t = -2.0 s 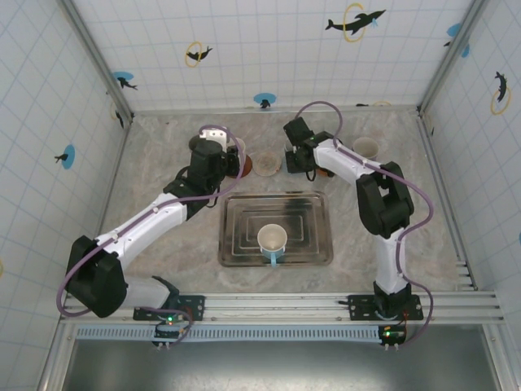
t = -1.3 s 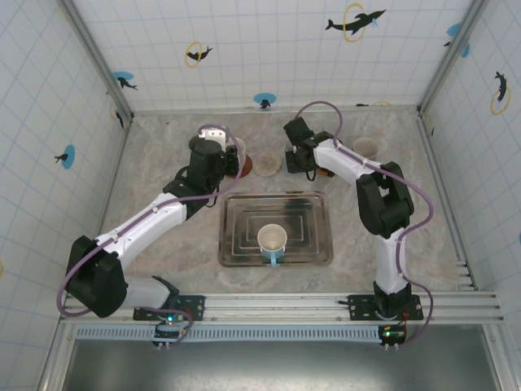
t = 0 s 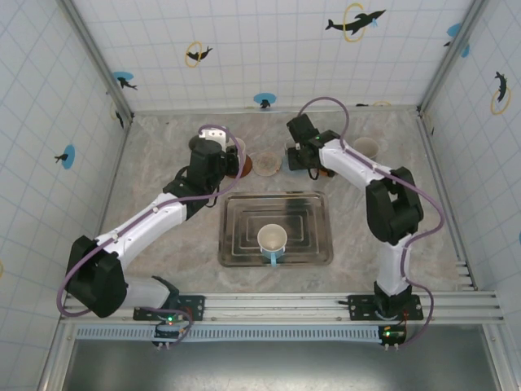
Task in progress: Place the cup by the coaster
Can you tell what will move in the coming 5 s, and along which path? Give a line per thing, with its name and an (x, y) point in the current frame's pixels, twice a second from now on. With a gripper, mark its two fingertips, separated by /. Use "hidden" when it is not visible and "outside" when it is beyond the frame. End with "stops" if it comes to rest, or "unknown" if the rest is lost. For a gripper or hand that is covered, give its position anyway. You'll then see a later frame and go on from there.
robot's left gripper: (226, 147)/(236, 147) (224, 146)/(234, 146) (221, 146)/(232, 146) (232, 150)/(242, 150) (242, 154)/(255, 156) (255, 189)/(267, 193) (256, 231)/(269, 236) (255, 253)/(269, 259) (260, 262)/(276, 268) (264, 262)/(280, 268) (265, 262)/(281, 268)
robot's right gripper: (293, 162)/(306, 161) (296, 159)/(312, 157) (309, 140)/(328, 142) (323, 155)/(340, 159) (332, 157)/(348, 163) (333, 156)/(350, 163) (333, 157)/(350, 164) (332, 156)/(352, 164) (331, 158)/(354, 168) (330, 153)/(355, 164) (352, 153)/(369, 172)

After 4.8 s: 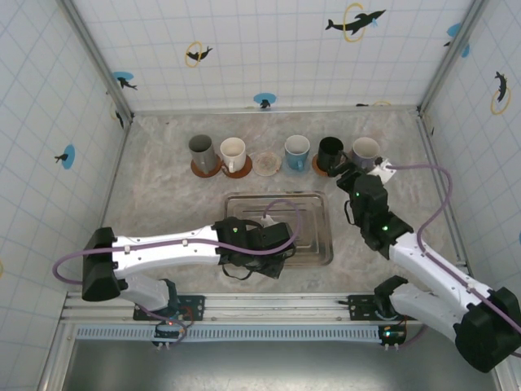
robot's left gripper: (265, 262)/(281, 268) (266, 263)/(282, 269) (265, 261)/(279, 266) (268, 260)/(279, 263) (268, 259)/(274, 261) (267, 258)/(271, 259) (266, 257)/(269, 258) (264, 252)/(267, 253) (262, 243)/(266, 244) (258, 231)/(261, 232) (257, 212)/(260, 213)
robot's right gripper: (342, 153)/(363, 169) (362, 153)/(377, 172) (355, 154)/(372, 171) (354, 154)/(372, 171) (354, 154)/(372, 171) (354, 154)/(372, 171) (354, 154)/(372, 171) (354, 155)/(372, 171) (354, 155)/(372, 171) (352, 156)/(371, 172) (348, 158)/(367, 174)

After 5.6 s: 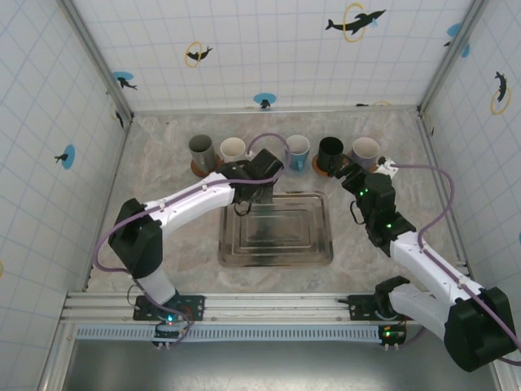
robot's left gripper: (257, 191)/(261, 191) (257, 175)/(260, 175) (262, 165)/(265, 166) stops

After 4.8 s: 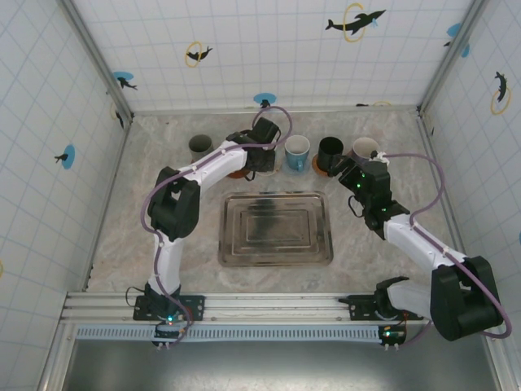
robot's left gripper: (261, 164)/(264, 165) (261, 164)/(264, 165) (261, 164)/(264, 165) (260, 166)/(264, 166) (256, 166)/(265, 167) (254, 165)/(268, 166) (255, 157)/(271, 159) (252, 149)/(270, 152) (213, 147)/(245, 149) (175, 158)/(208, 156) (153, 166)/(183, 161)
robot's right gripper: (336, 156)/(356, 172) (336, 156)/(355, 172) (336, 157)/(355, 172) (336, 157)/(355, 172) (335, 157)/(354, 172) (334, 155)/(353, 170) (333, 155)/(352, 170) (332, 155)/(351, 170) (342, 153)/(364, 167) (377, 165)/(405, 179) (376, 172)/(408, 182)

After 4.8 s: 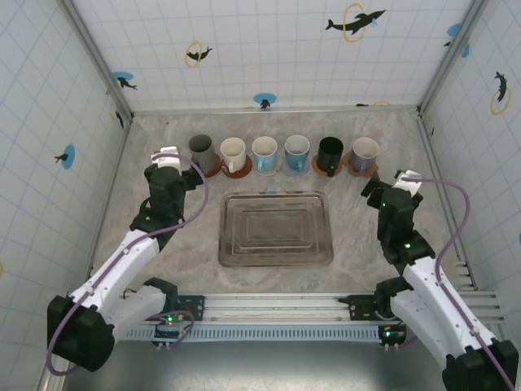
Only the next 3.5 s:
robot's left gripper: (161, 161)/(193, 157) (149, 172)/(179, 166) (154, 172)/(183, 169) (160, 160)/(188, 160) (165, 161)/(192, 163) (166, 156)/(193, 158) (158, 155)/(187, 156) (163, 175)/(190, 175)

